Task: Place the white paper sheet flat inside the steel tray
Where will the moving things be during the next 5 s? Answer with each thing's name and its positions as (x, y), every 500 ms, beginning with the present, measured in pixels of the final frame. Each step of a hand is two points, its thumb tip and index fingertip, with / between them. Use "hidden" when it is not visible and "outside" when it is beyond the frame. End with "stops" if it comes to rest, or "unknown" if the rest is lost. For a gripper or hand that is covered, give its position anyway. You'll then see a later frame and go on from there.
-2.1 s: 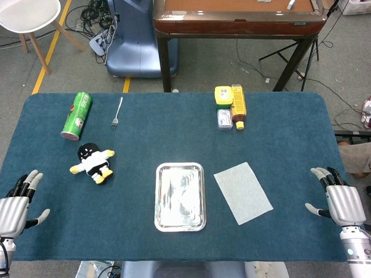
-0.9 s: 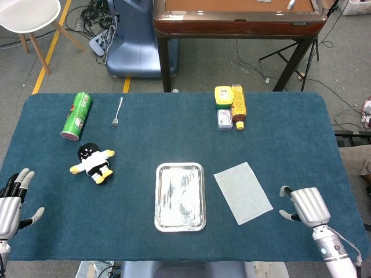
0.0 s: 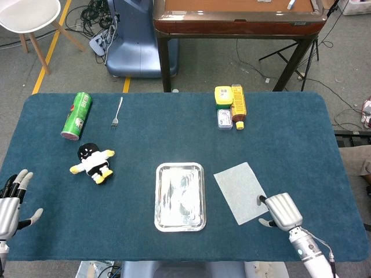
white paper sheet: (243, 193) (243, 193) (243, 193) (243, 193) (243, 193) (243, 192) (243, 189) (243, 186) (243, 184) (243, 179) (238, 173)
left robot hand: (42, 210)/(32, 173) (40, 210)/(30, 173) (38, 209)/(27, 173) (37, 209)/(26, 173) (37, 209)/(25, 173) (37, 209)/(25, 173) (37, 209)/(25, 173) (37, 209)/(25, 173) (37, 209)/(25, 173) (36, 209)/(24, 173) (34, 209)/(22, 173)
right robot hand: (260, 220)/(259, 204) (250, 224)/(249, 209) (247, 225)/(245, 210) (245, 225)/(243, 209) (244, 225)/(242, 209) (243, 223)/(241, 209) (241, 218)/(241, 209) (242, 212)/(241, 209) (244, 204)/(244, 202) (246, 193)/(246, 191) (238, 184)/(239, 181)

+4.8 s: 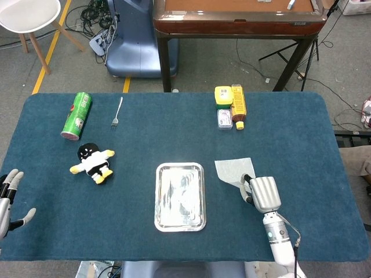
white paper sheet: (239, 175) (235, 170) (218, 166) (195, 175) (184, 179) (176, 181) (175, 183) (174, 186) (174, 186) (173, 185) (177, 185)
right robot hand: (242, 186)/(242, 184) (233, 180)/(234, 177) (215, 178)/(215, 175) (196, 182)/(196, 179) (183, 188)/(183, 185) (179, 191)/(179, 188) (178, 195)/(178, 192) (177, 197)/(177, 195) (175, 197)/(175, 194) (173, 198)/(174, 193) (172, 210)/(171, 189)

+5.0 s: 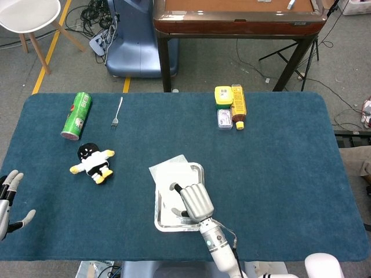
left robot hand: (35, 211)/(23, 174) (34, 210)/(21, 174) (34, 210)/(21, 174) (33, 210)/(21, 174) (33, 211)/(20, 174) (29, 210)/(15, 174) (26, 211)/(12, 174) (26, 211)/(13, 176) stops
right robot hand: (172, 210)/(171, 189) (180, 204)/(177, 184) (191, 194)/(184, 177) (198, 188)/(189, 172) (198, 188)/(188, 172) (196, 189)/(185, 175) (196, 190)/(185, 176) (197, 190)/(187, 176) (197, 191)/(187, 177) stops

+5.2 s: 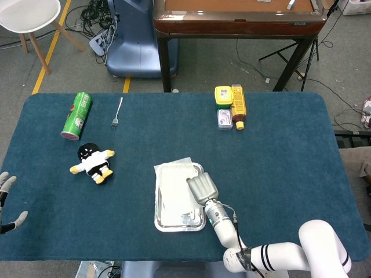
white paper sheet: (179, 188) (179, 189) (179, 190) (178, 191) (178, 193) stops
right robot hand: (197, 194)/(187, 180) (195, 196)/(186, 183) (194, 198)/(185, 184) (193, 200)/(184, 186) (192, 203)/(182, 189) (191, 205)/(181, 191) (190, 205)/(180, 191) (192, 200)/(182, 185) (195, 190)/(186, 175) (196, 187)/(188, 171) (196, 185)/(188, 169)

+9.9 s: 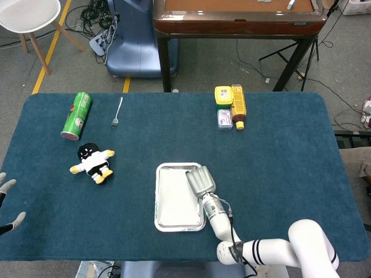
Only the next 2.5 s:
left robot hand: (25, 213)/(15, 181) (25, 213)/(16, 181) (26, 213)/(17, 181) (29, 214)/(21, 182) (33, 216)/(26, 183) (38, 217)/(31, 184)
right robot hand: (195, 189)/(187, 173) (195, 185)/(186, 169) (201, 184)/(193, 164) (224, 185)/(219, 165) (262, 199)/(259, 179) (286, 208)/(288, 187)

